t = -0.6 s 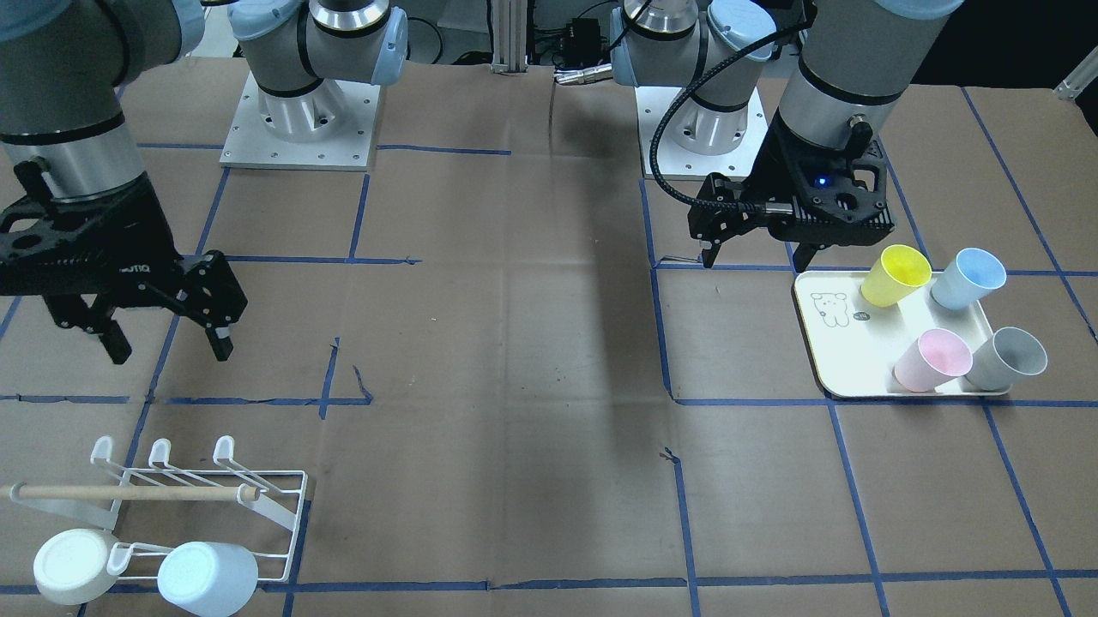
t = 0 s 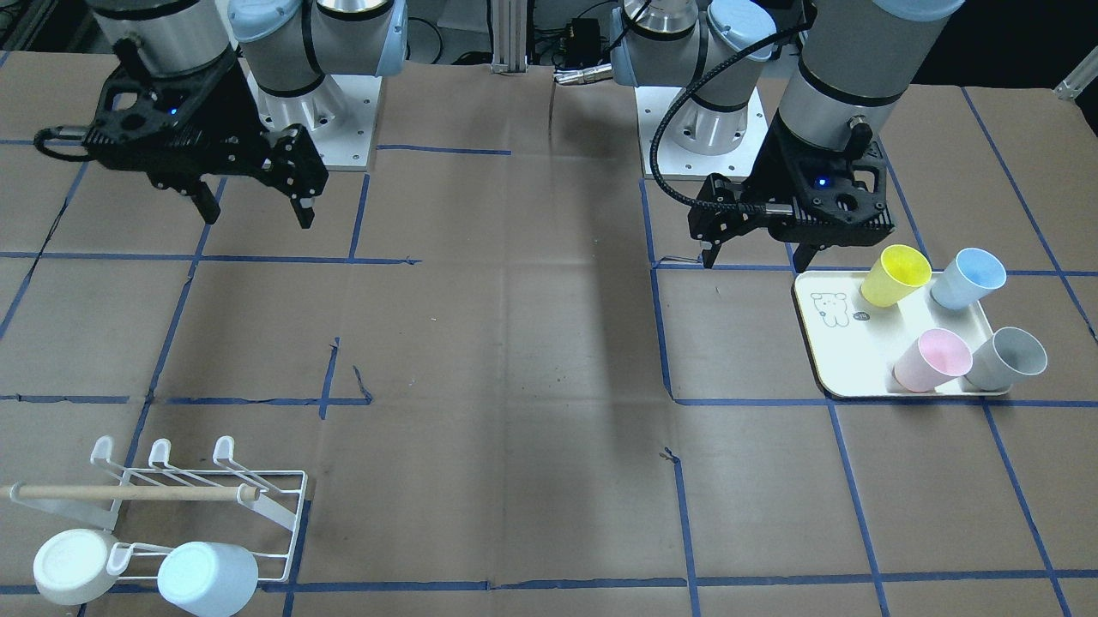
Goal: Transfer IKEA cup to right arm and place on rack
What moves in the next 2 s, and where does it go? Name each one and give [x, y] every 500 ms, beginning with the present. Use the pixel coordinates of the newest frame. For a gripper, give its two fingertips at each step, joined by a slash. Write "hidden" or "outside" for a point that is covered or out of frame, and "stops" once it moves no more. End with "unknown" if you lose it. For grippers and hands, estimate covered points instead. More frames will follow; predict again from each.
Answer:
robot's right gripper: [305, 227]/[220, 223] [336, 182]/[252, 178] stops

